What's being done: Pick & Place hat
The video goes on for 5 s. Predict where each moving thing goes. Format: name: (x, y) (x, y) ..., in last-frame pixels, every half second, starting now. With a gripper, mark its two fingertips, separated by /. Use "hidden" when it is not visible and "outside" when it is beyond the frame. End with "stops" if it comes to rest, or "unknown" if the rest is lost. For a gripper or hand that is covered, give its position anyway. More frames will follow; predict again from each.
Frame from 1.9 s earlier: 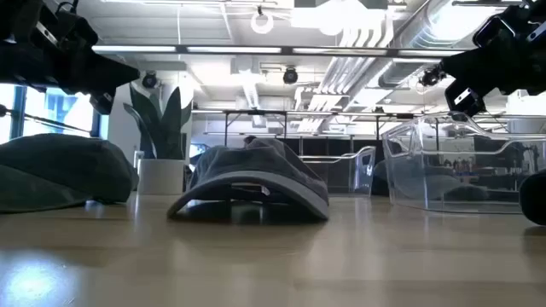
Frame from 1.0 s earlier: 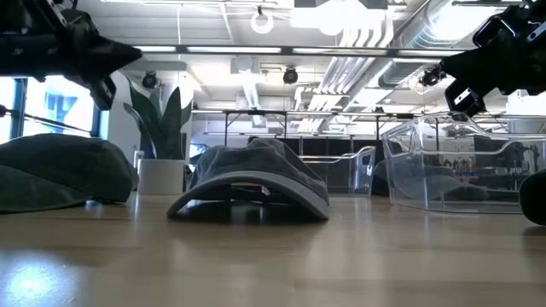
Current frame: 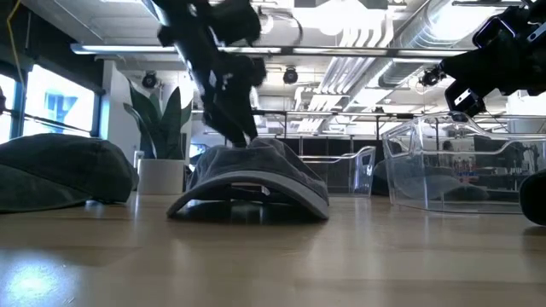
gray baseball cap: (252, 177) (286, 132) (321, 87) (311, 56) (332, 44) (324, 16) (320, 0) hidden hidden hidden hidden
robot's left gripper: (243, 150)/(252, 138) (252, 155)/(255, 135) outside outside outside outside outside outside outside outside outside
robot's right gripper: (442, 67)/(441, 68) (442, 67)/(441, 68) (439, 69)/(438, 70) (430, 17)/(429, 19) outside outside outside outside outside outside outside

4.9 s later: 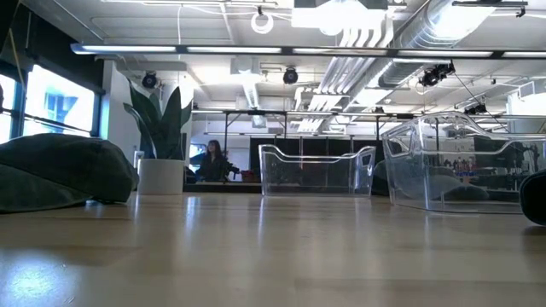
gray baseball cap: hidden hidden hidden hidden hidden (307, 41) (306, 92) (311, 122) (320, 135) (322, 131) (309, 137)
robot's left gripper: outside outside outside outside outside outside (293, 65)/(293, 65) (295, 100)/(295, 100) (295, 108)/(292, 101) (298, 95)/(296, 94) (290, 99)/(290, 99)
robot's right gripper: outside outside outside outside outside (327, 4)/(327, 4) (318, 68)/(318, 69) (324, 102)/(324, 103) (331, 101)/(331, 102) (338, 89)/(338, 90) (342, 109)/(342, 118)

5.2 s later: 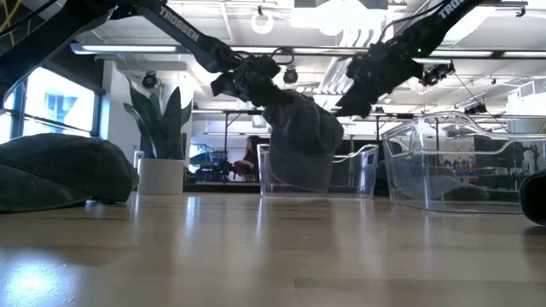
gray baseball cap: (303, 141) (311, 142) (313, 133) (322, 136) (313, 133) (312, 141) (320, 146) (317, 155) (317, 157) (317, 158) (318, 162)
robot's left gripper: (293, 96)/(293, 96) (299, 101)/(298, 101) (296, 100)/(296, 98) (313, 94)/(306, 77) (304, 66)/(299, 60) (303, 101)/(301, 95) (299, 112)/(298, 101) (295, 104)/(295, 92) (285, 108)/(288, 98) (276, 128)/(281, 123) (283, 136)/(287, 132)
robot's right gripper: (336, 104)/(334, 114) (327, 97)/(321, 110) (332, 86)/(331, 88) (330, 87)/(329, 87) (334, 74)/(333, 75) (331, 103)/(331, 103) (329, 103)/(328, 104) (322, 118)/(323, 122) (323, 108)/(327, 116) (357, 114)/(361, 123) (345, 137)/(350, 139)

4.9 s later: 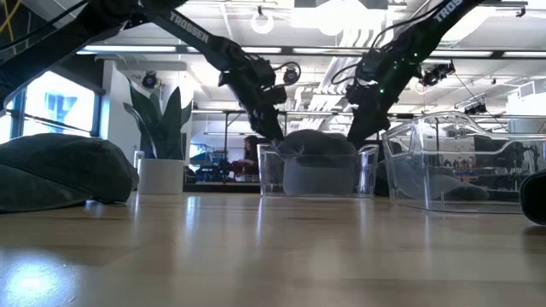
dark teal baseball cap: (544, 192) (544, 192) (544, 192) (544, 192) (544, 192) (544, 192) (544, 192) (544, 187) (543, 183) (520, 121) (528, 76)
robot's left gripper: (281, 139)/(285, 136) (276, 134)/(281, 132) (280, 109)/(286, 102) (317, 71)/(321, 56) (337, 32)/(348, 2) (336, 19)/outside (339, 17)/outside outside outside outside outside
robot's right gripper: (348, 139)/(353, 142) (346, 128)/(351, 130) (360, 81)/(365, 86) (401, 31)/(403, 44) outside outside outside outside outside outside outside

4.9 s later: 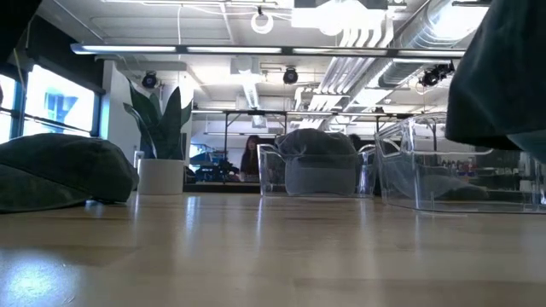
dark teal baseball cap: (529, 80) (522, 61) (531, 46) hidden hidden hidden hidden hidden hidden hidden hidden

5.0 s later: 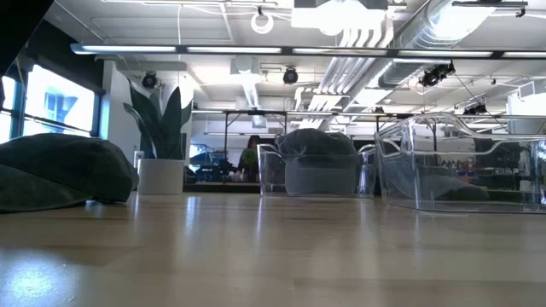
dark teal baseball cap: hidden hidden hidden hidden hidden hidden hidden hidden hidden (486, 9) (492, 62)

